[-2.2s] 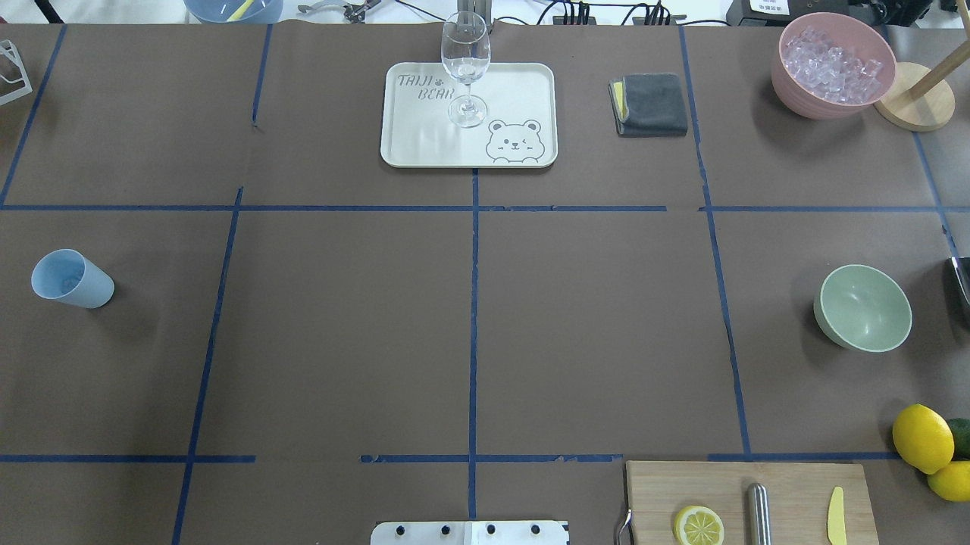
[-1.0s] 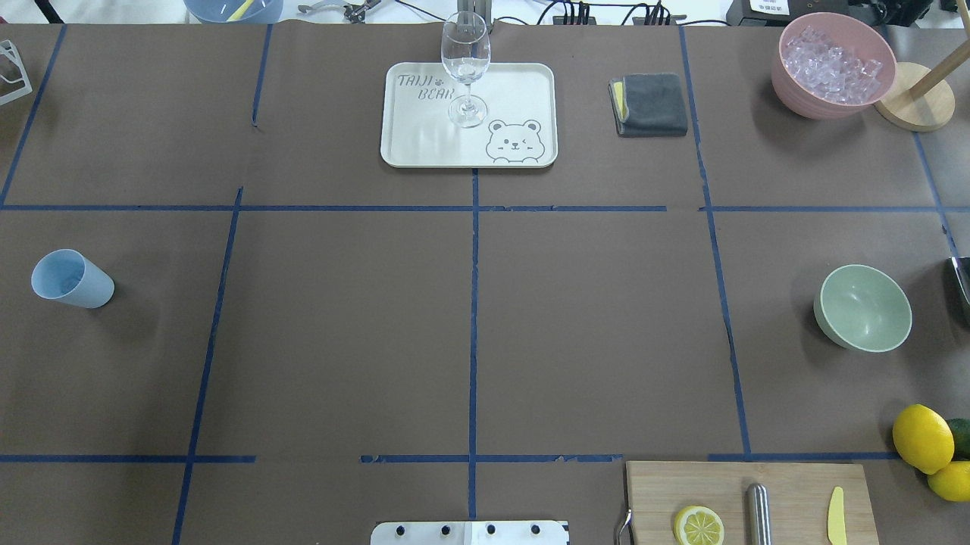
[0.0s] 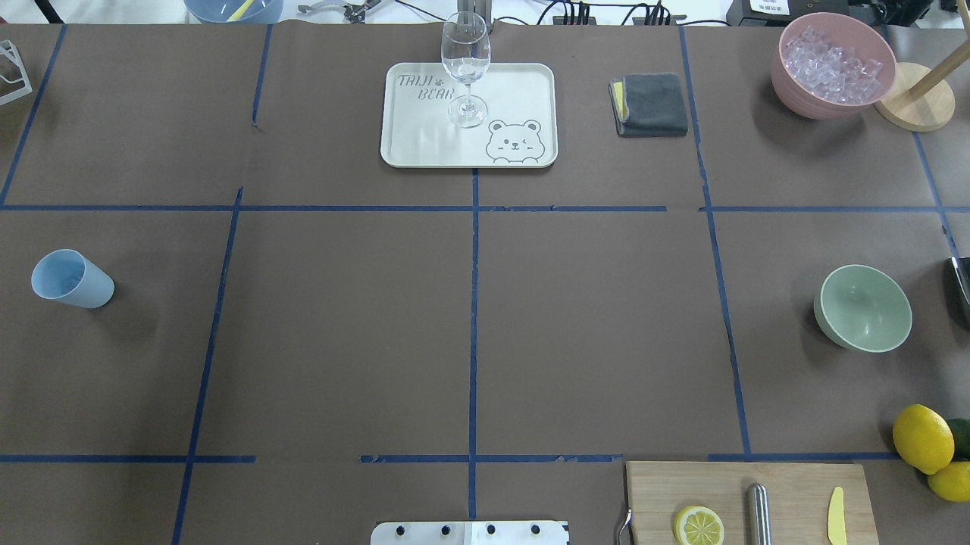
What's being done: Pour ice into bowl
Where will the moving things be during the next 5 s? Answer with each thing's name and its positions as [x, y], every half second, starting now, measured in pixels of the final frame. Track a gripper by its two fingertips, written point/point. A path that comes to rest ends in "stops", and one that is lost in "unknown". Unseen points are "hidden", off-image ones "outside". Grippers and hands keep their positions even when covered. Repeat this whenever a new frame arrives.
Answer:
green bowl: [862, 309] [862, 309] [860, 310] [858, 310] [766, 294] [601, 279] [405, 254] [347, 276] [339, 280] stops
robot's right gripper: outside [912, 301]/[955, 279] [884, 313]/[922, 291] [870, 294]/[882, 287] [830, 282]/[832, 281] [632, 273]/[634, 273] [446, 254]/[449, 254] [384, 277]/[386, 277] [372, 256]/[408, 258] [451, 170]/[510, 167] [703, 120]/[752, 101]

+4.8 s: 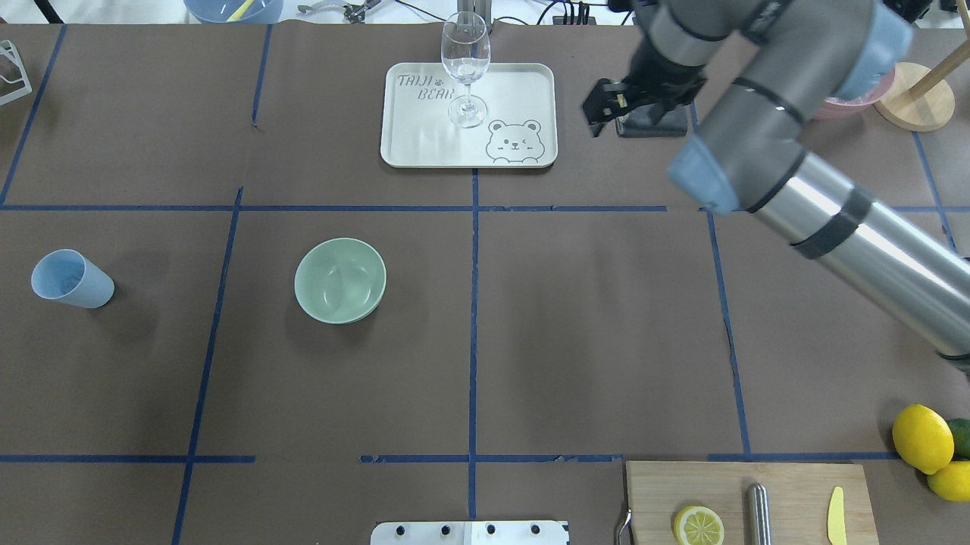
robot's left gripper: outside outside outside outside outside/[28, 267] [4, 283]/[64, 294] [14, 292]/[74, 302] [42, 295]/[99, 301] [62, 292]/[116, 298] [57, 287]/[111, 292] [59, 278]/[112, 283]
robot's right gripper: [602, 132]/[656, 120] [846, 123]/[891, 101] outside outside outside stops

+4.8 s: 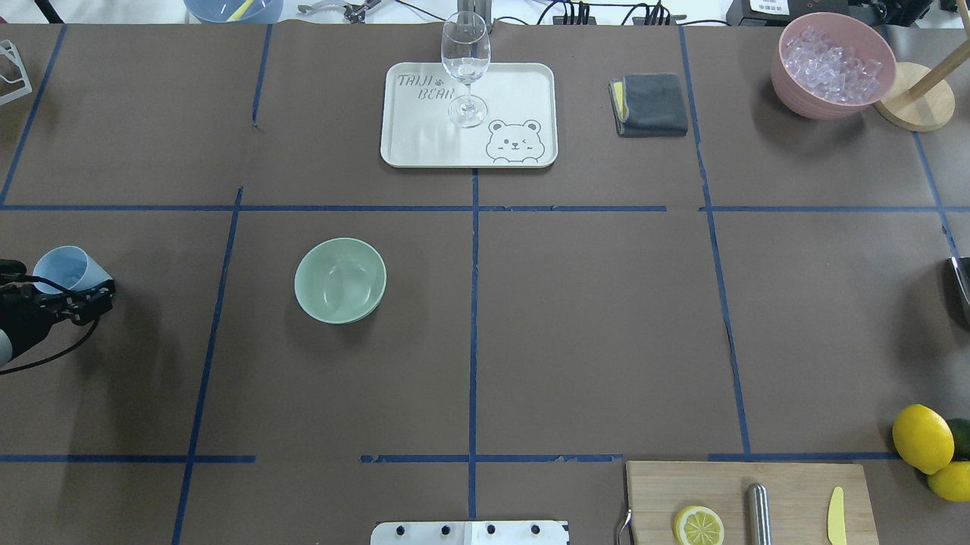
light blue cup: [73, 276] [76, 270] [85, 254] [107, 234] [163, 204] [209, 202] [255, 200] [276, 213] [278, 221] stops
small pile of ice cubes: hidden hidden hidden [112, 242] [166, 208] [209, 204] [252, 200] [270, 213] hidden [342, 281] [345, 284]
robot's left gripper: [58, 281]/[112, 286] [61, 277]/[113, 281] [75, 273]/[115, 277] [99, 235]/[140, 248] [158, 197]/[197, 219] [167, 160]/[209, 188] [229, 175]/[263, 206] [261, 187]/[273, 218] [275, 198]/[269, 225] [288, 204]/[274, 228] [289, 204]/[275, 228]

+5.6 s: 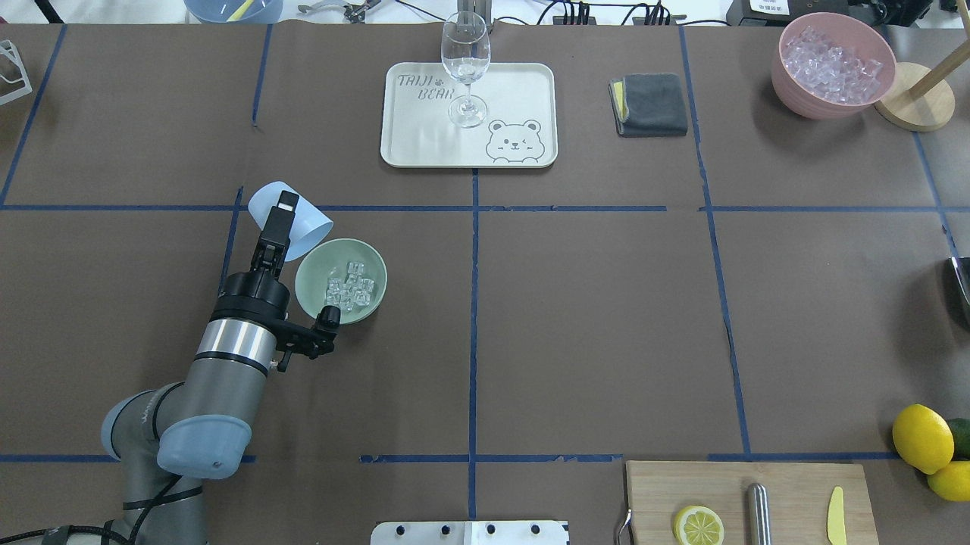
light blue cup: [289, 220] [296, 215] [288, 203] [274, 212] [258, 227] [178, 226] [113, 235] [83, 249] [73, 255] stops
robot's left gripper: [289, 196]/[281, 222] [277, 185]/[300, 217] [271, 178]/[321, 205] [275, 198]/[325, 214] [258, 216]/[302, 236] [174, 215]/[214, 228] [103, 239]/[144, 242] [78, 253]/[118, 254] [65, 257]/[107, 259] [58, 258]/[114, 265] outside/[59, 215]

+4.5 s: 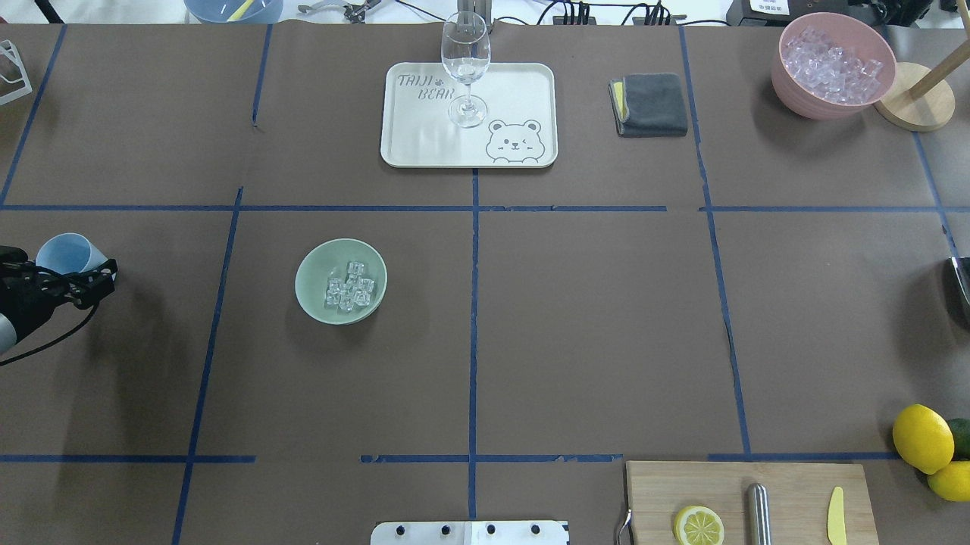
robot's left gripper: [56, 255]/[112, 263] outside/[53, 210] outside outside outside outside stops
robot's right gripper: outside outside outside outside outside [959, 219]/outside [743, 225]/[788, 204] [522, 262]/[579, 248] [375, 268]/[438, 262] [361, 280]/[418, 274] [367, 287]/[410, 282]

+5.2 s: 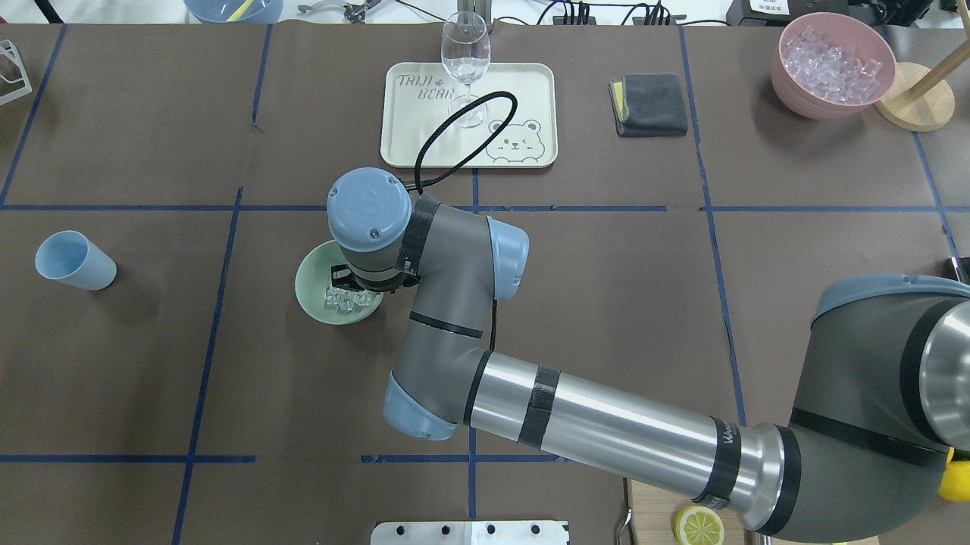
green bowl: [339, 280] [324, 279] [371, 238] [497, 228] [656, 250] [784, 288] [821, 289] stops
small pile of ice cubes: [349, 291] [330, 290] [373, 253] [493, 243] [646, 261] [770, 295] [808, 298] stops
robot's right gripper: [376, 289]/[391, 287] [366, 280]/[369, 279] [392, 233]/[395, 233] [538, 206]/[540, 206] [687, 235]/[689, 235] [804, 273]/[806, 272] [848, 279]/[851, 277] [861, 262]/[886, 249] [953, 229]/outside outside outside

